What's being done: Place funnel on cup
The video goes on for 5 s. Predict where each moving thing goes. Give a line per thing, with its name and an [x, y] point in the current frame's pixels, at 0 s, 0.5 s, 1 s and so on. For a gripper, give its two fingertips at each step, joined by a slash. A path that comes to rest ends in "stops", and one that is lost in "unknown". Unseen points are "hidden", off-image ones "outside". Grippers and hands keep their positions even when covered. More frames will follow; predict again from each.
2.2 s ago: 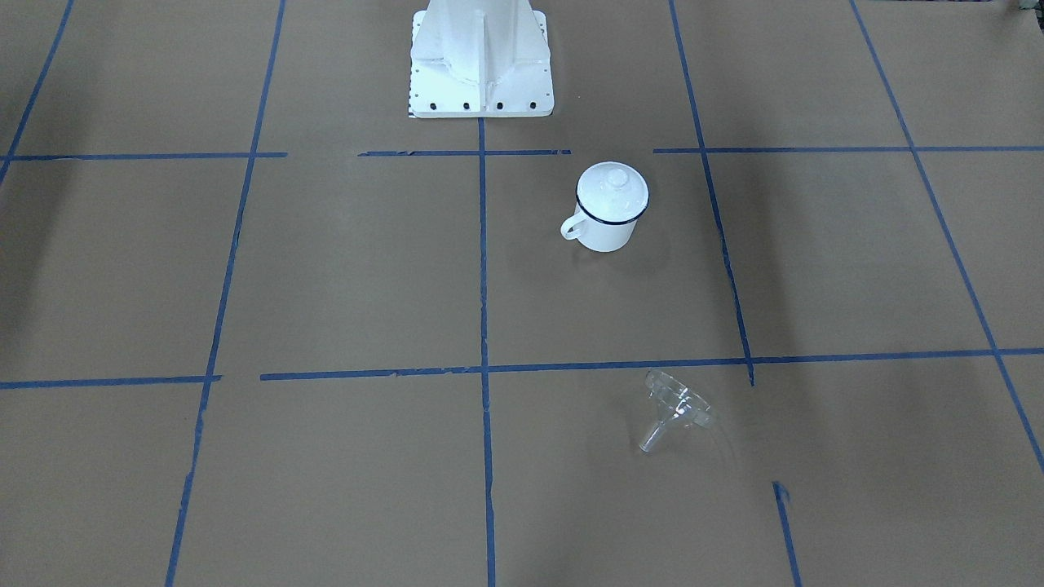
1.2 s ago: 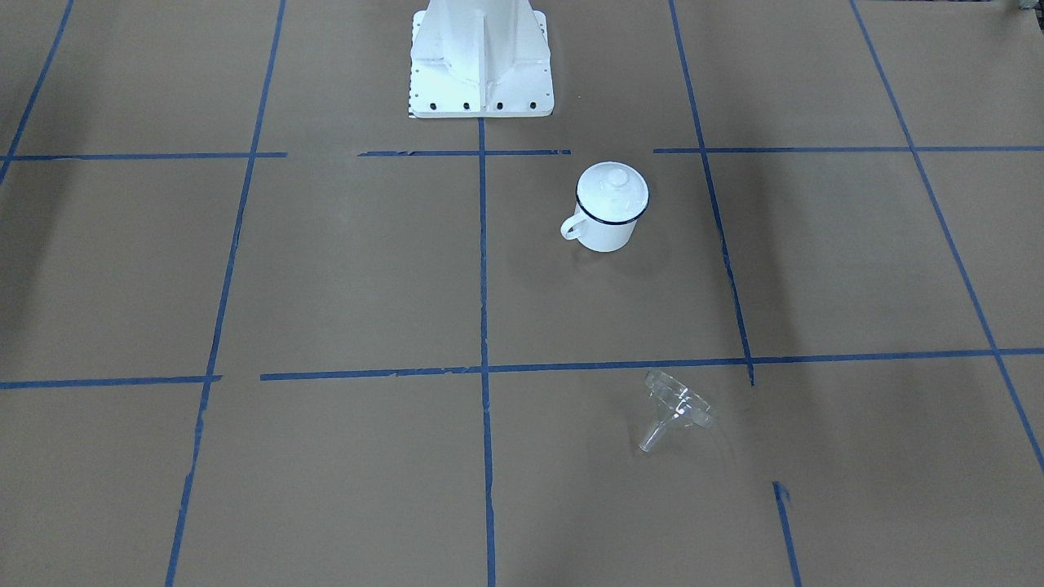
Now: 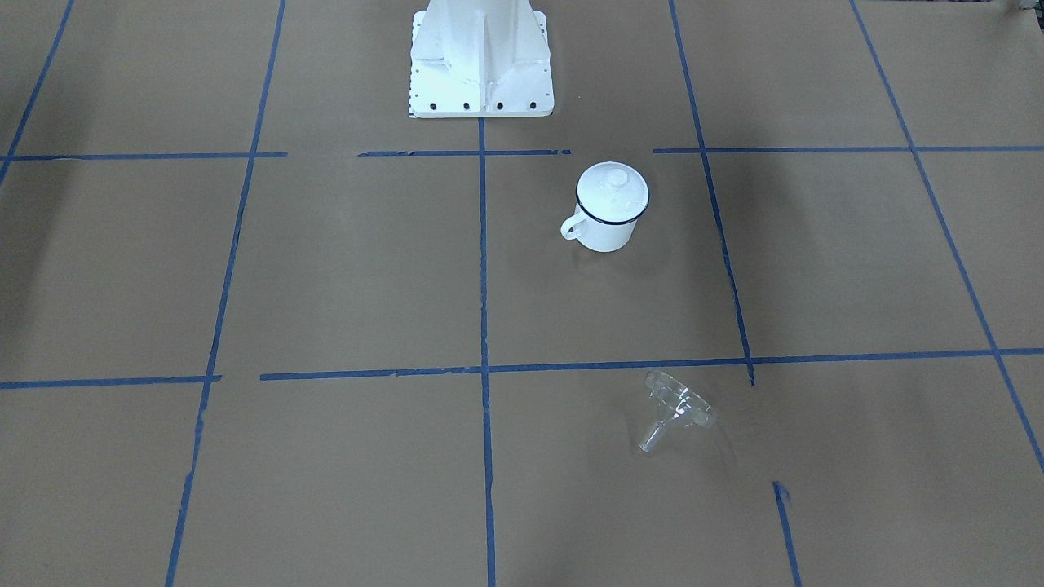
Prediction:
white round lid: [612, 191] [612, 191] [612, 191] [612, 191] [612, 191] [612, 191] [611, 191] [611, 192] [610, 192] [626, 176] [672, 153]
robot's left gripper: outside/[1007, 227] [897, 224]/[842, 231] [721, 202]/[671, 216] [658, 182]/[610, 202] [647, 168]/[601, 189] [642, 171]/[600, 190] [638, 176]/[598, 194] [635, 181]/[599, 196] [627, 182]/[608, 190] [654, 160]/[634, 168] [699, 138]/[680, 146]

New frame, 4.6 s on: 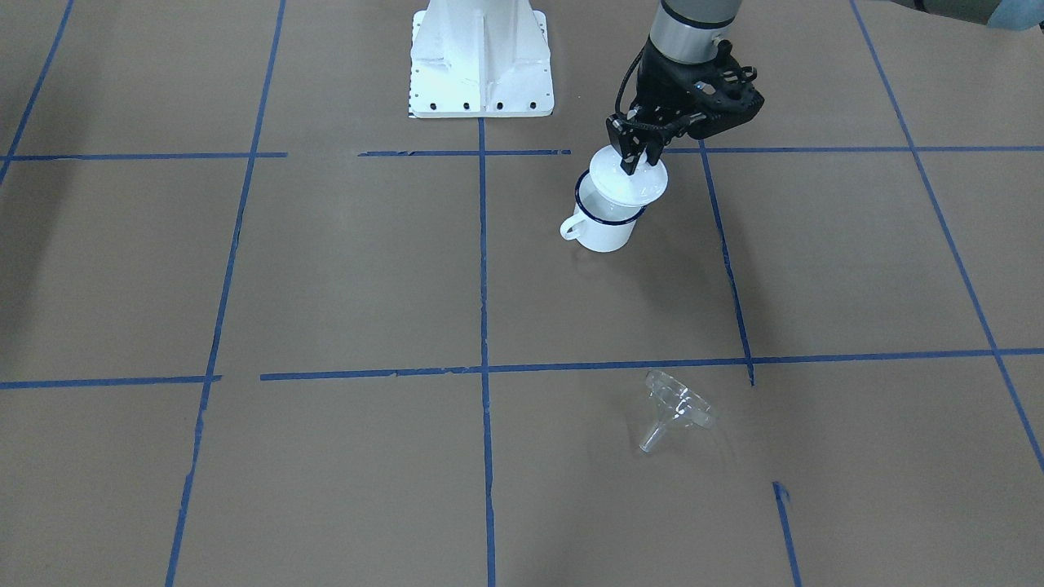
white round lid: [628, 174] [678, 150] [681, 161] [677, 176] [678, 186] stops
robot's left gripper: [660, 157]/[640, 165] [701, 137]/[683, 145] [698, 152]/[681, 160] [691, 173]/[674, 180] [693, 182]/[677, 190] [705, 175]/[669, 191] [719, 202]/[680, 227] [718, 280]/[690, 306] [725, 336]/[712, 360] [723, 369]/[720, 394] [707, 399]/[705, 424]

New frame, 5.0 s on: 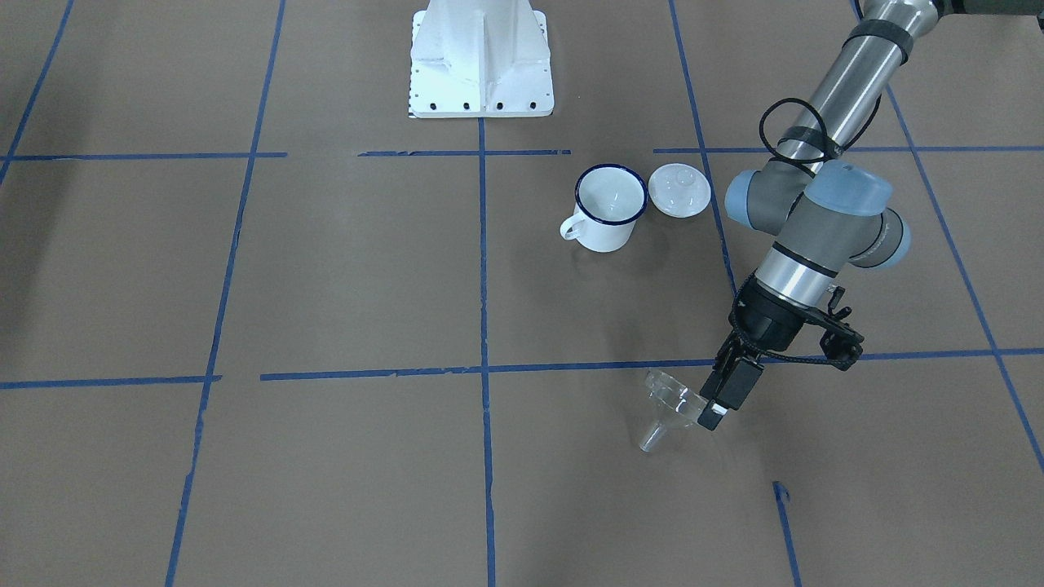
clear glass funnel: [675, 406] [675, 406] [675, 406] [677, 404] [678, 401] [672, 322] [662, 247] [652, 173] [632, 167] [625, 175] [617, 184]
robot's left gripper: [707, 399]/[705, 424] [698, 410]/[696, 433] [694, 420]/[693, 434] [689, 425]/[689, 427] [685, 419]/[685, 420] [667, 351]/[666, 353] [664, 241]/[662, 243] [626, 192]/[625, 195] [613, 195]/[612, 197] [606, 203]/[604, 205] [604, 205]/[602, 208]

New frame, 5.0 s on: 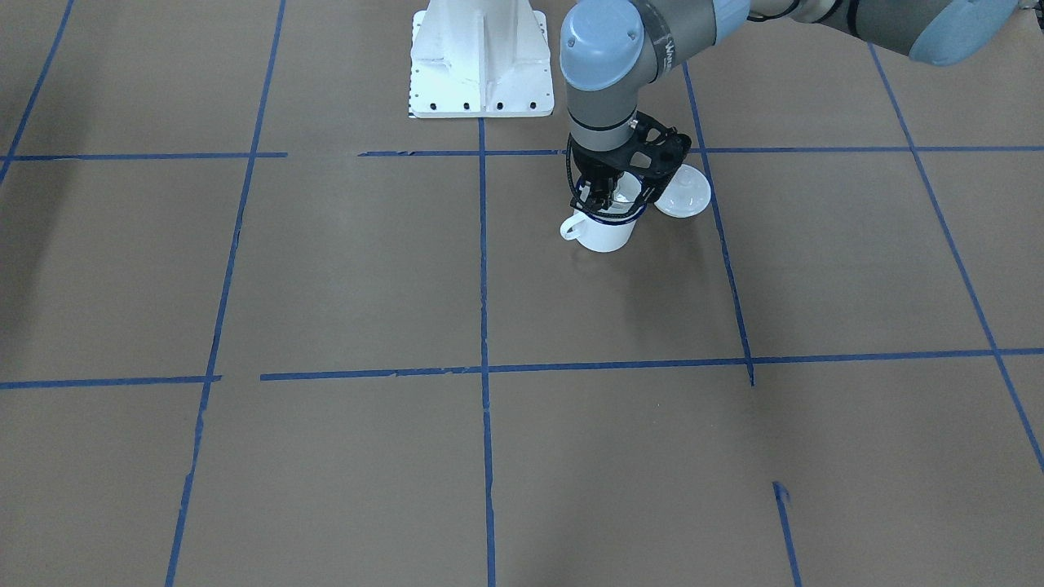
robot's left gripper: [604, 206]/[602, 208] [606, 212]/[604, 214] [604, 215]/[602, 217] [599, 215]/[598, 217] [597, 217]/[596, 219] [604, 214]/[591, 230] [641, 183]/[598, 219] [737, 167]/[678, 188] [927, 200]/[859, 210] outside/[1036, 213] outside

